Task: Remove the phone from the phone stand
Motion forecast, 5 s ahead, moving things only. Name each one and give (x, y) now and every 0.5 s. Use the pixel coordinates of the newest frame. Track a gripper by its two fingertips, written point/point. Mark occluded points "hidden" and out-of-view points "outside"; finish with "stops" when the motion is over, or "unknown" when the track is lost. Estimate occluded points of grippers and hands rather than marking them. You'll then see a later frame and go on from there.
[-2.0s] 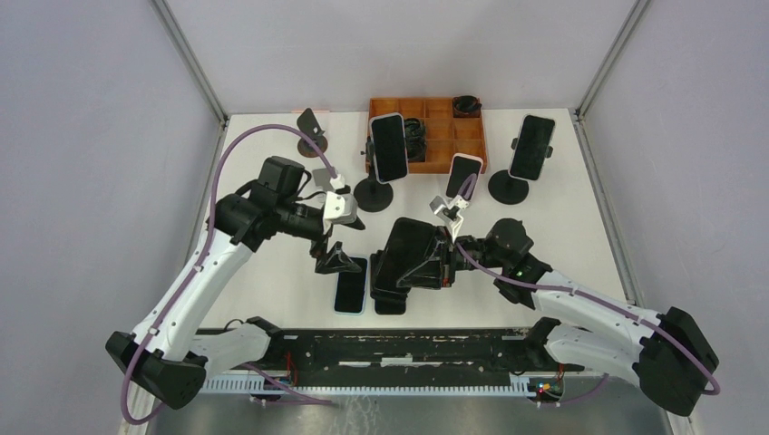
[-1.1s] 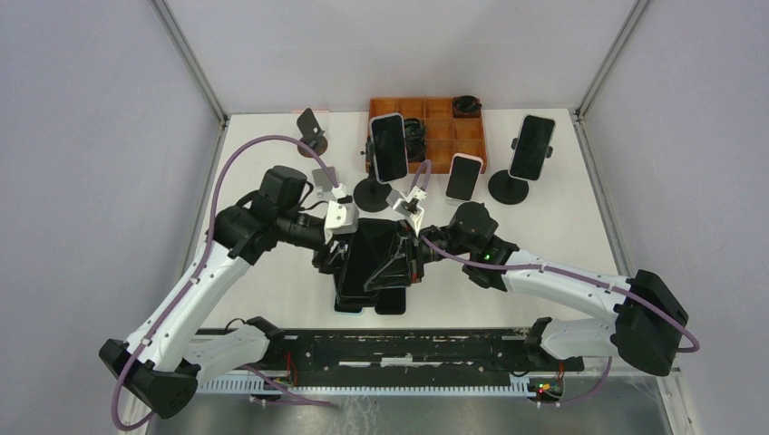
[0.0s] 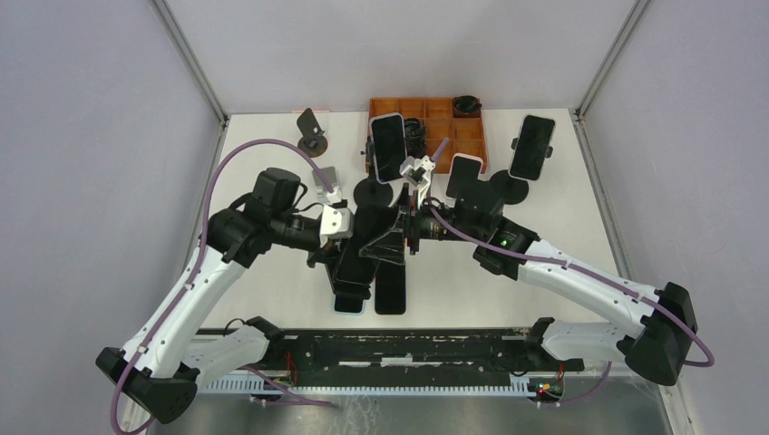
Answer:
black phone: (367, 245) (364, 249) (385, 255) (427, 271) (430, 290) (427, 287) stops
black folding phone stand: (353, 269) (350, 273) (348, 278) (344, 285) (344, 285) (344, 283) (344, 280) (347, 276) (356, 264) (357, 266) (360, 269)
robot's left gripper: (362, 255)/(362, 258) (361, 259)/(360, 262) (358, 260)/(358, 263) (353, 264)/(353, 267) (353, 263)/(353, 266) (353, 263)/(353, 266) (355, 260)/(354, 263) (360, 252)/(360, 255) (367, 244)/(367, 247) (368, 246)/(367, 249) (369, 224)/(364, 261)
robot's right gripper: (360, 246)/(366, 228) (363, 230)/(363, 228) (394, 205)/(395, 202) (424, 265)/(426, 264) (421, 276)/(423, 276) (419, 272)/(421, 272) (420, 249)/(434, 248) (416, 238)/(431, 230) (386, 262)/(387, 246) (367, 259)/(367, 257) (370, 263)/(370, 263)

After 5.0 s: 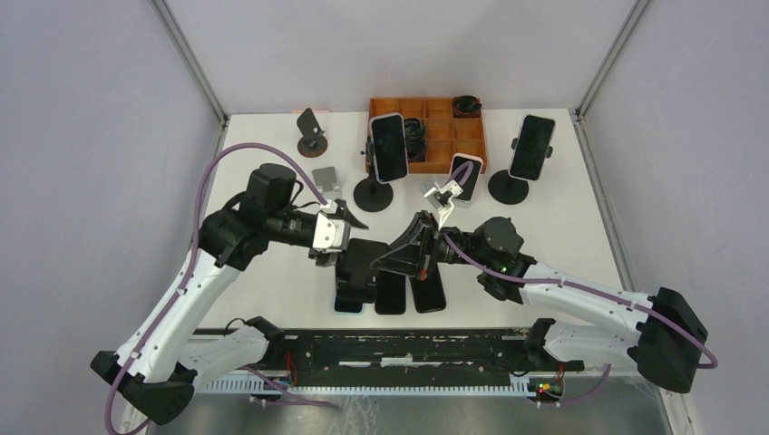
black folding phone stand: (359, 269) (376, 264) (378, 266) (374, 266) (344, 246) (316, 228) stops
robot's left gripper: (369, 229)/(365, 260) (357, 239)/(345, 281) (364, 236)/(358, 270) (362, 256)/(362, 257) (346, 245)/(346, 246) (304, 217)/(304, 218) (309, 219)/(309, 220) (308, 207)/(310, 232) (306, 184)/(311, 213) (291, 158)/(310, 186) (287, 149)/(311, 173)
robot's right gripper: (369, 261)/(369, 261) (383, 260)/(383, 260) (381, 262)/(381, 262) (375, 263)/(375, 262) (395, 254)/(410, 231) (427, 235)/(449, 220) (457, 219)/(484, 219) (466, 210)/(494, 213) (458, 201)/(484, 200) (449, 189)/(471, 185) (440, 192)/(455, 189)

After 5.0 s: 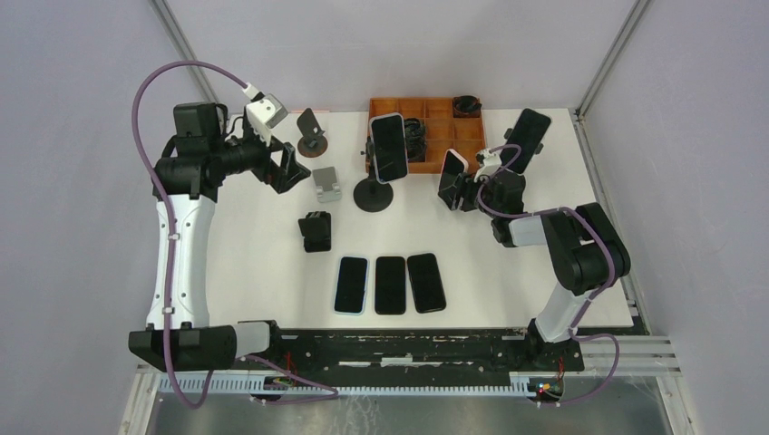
phone in pink case: (453, 175) (450, 199) (441, 232) (416, 267) (380, 268) (369, 257) (369, 249) (368, 250) (410, 234) (454, 280) (458, 280)
silver folding phone stand: (452, 189) (444, 212) (433, 246) (404, 283) (370, 286) (359, 277) (356, 271) (353, 273) (349, 277) stops
robot's left gripper: (285, 146)/(310, 171) (297, 172)/(317, 195) (334, 215)/(342, 247) (347, 231)/(346, 268) (362, 238)/(359, 273) (359, 262)/(359, 266) (358, 258)/(358, 260) (356, 261)/(356, 263) (354, 259)/(354, 261) (348, 265)/(348, 267) (348, 265)/(348, 267)
robot's right gripper: (439, 192)/(454, 189) (448, 190)/(456, 189) (435, 233)/(442, 229) (412, 286)/(413, 279) (375, 289)/(372, 281) (357, 279)/(356, 271) (365, 258)/(367, 247) (371, 242)/(372, 238) (402, 223)/(402, 220) (452, 272)/(455, 271) (454, 272)/(457, 271)

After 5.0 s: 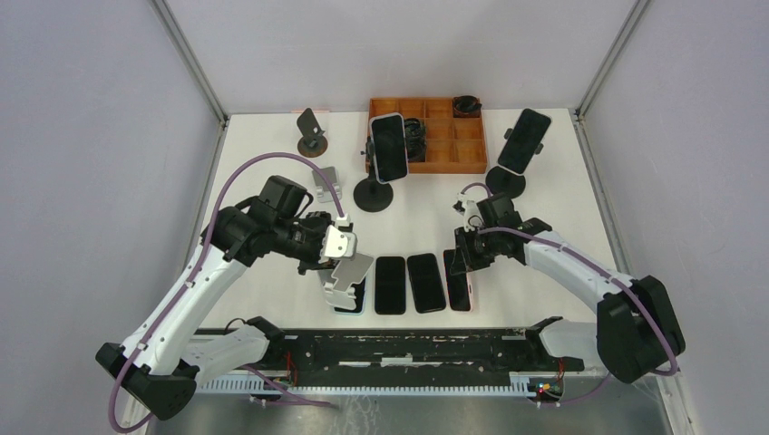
silver folding phone stand: (347, 280) (347, 280) (347, 280) (353, 269) (361, 251) (363, 250) (363, 251) (379, 260) (377, 263) (381, 250) (345, 202)
robot's left gripper: (348, 265)/(348, 267) (348, 265)/(348, 266) (348, 265)/(348, 266) (353, 257)/(353, 259) (364, 235)/(364, 237) (368, 234)/(368, 236) (366, 220)/(363, 249) (358, 231)/(351, 269) (364, 241)/(362, 256) (363, 246)/(363, 246) (328, 200)/(328, 200)
robot's right gripper: (452, 271)/(456, 270) (455, 266)/(474, 262) (452, 262)/(475, 258) (420, 243)/(435, 233) (381, 260)/(382, 246) (367, 253)/(367, 250) (369, 257)/(369, 257) (386, 265)/(386, 265) (378, 266)/(378, 266) (377, 265)/(387, 243) (412, 257)/(429, 236)

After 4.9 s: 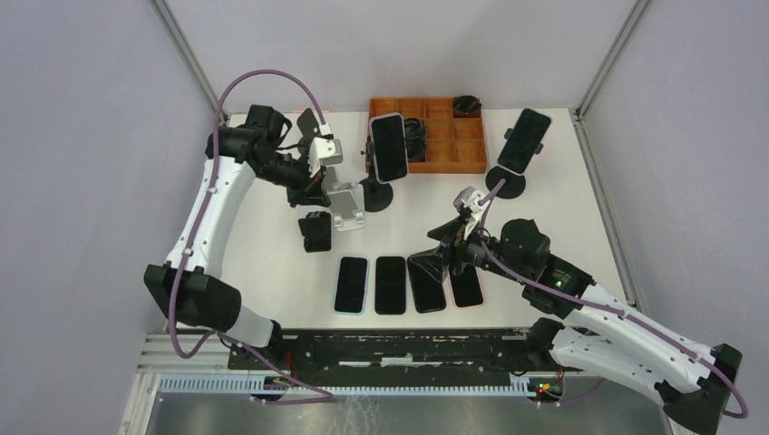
silver folding phone stand: (346, 205) (341, 177) (348, 152) stops
phone in pale lavender case: (388, 147) (388, 147) (388, 147) (388, 147) (388, 147) (388, 147) (386, 150) (384, 155) (383, 160) (382, 174) (376, 189)
black round-base clamp stand: (377, 178) (377, 178) (377, 178) (377, 178) (377, 178) (377, 178) (379, 179) (381, 180) (381, 187) (379, 211) (365, 226)
robot's left gripper: (330, 203)/(330, 203) (329, 165)/(329, 165) (337, 149)/(337, 149) (340, 151)/(342, 154) (333, 132)/(345, 157) (328, 156)/(338, 182) (328, 174)/(338, 199) (330, 181)/(341, 206) (329, 177)/(340, 203) (334, 178)/(343, 210) (354, 187)/(355, 221)
robot's right gripper: (410, 256)/(427, 234) (418, 251)/(437, 233) (419, 248)/(439, 233) (416, 235)/(438, 222) (404, 169)/(428, 159) (389, 140)/(404, 127) (381, 151)/(384, 147) (385, 150)/(394, 140) (384, 139)/(385, 138) (388, 153)/(389, 152) (378, 169)/(378, 168)

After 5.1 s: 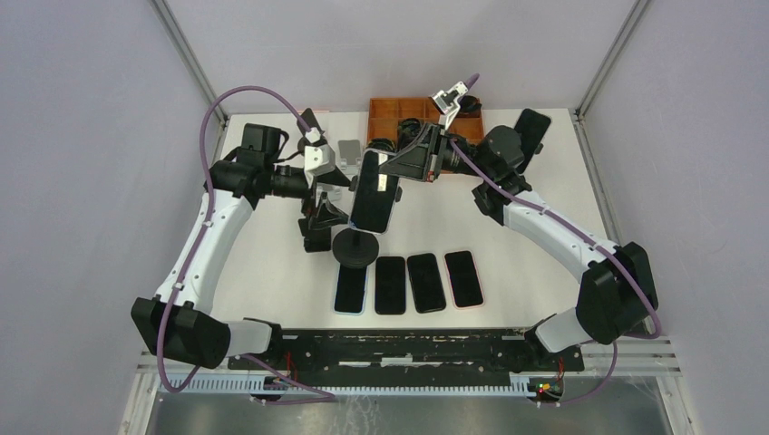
phone in pale lavender case: (375, 191) (361, 208) (359, 216) (359, 222) (375, 179) (391, 145) (418, 158) (445, 171) (459, 184) (445, 208) (441, 210)
black round-base clamp stand: (363, 228) (350, 234) (348, 242) (347, 246) (345, 249) (344, 249) (353, 226) (361, 203) (367, 186) stops
robot's left gripper: (352, 186)/(353, 219) (360, 198)/(359, 210) (359, 206)/(358, 216) (359, 210)/(358, 220) (365, 216)/(362, 227) (361, 228)/(359, 239) (369, 207)/(367, 218) (384, 180)/(383, 190) (380, 161)/(380, 170) (376, 155)/(377, 163) (372, 139)/(375, 167)
robot's right gripper: (380, 167)/(379, 166) (365, 179)/(364, 179) (364, 193)/(361, 189) (354, 205)/(354, 203) (359, 198)/(359, 196) (390, 123)/(390, 121) (464, 113)/(465, 111) (464, 151)/(466, 150) (465, 165)/(468, 165) (443, 192)/(445, 192) (431, 200)/(433, 200)

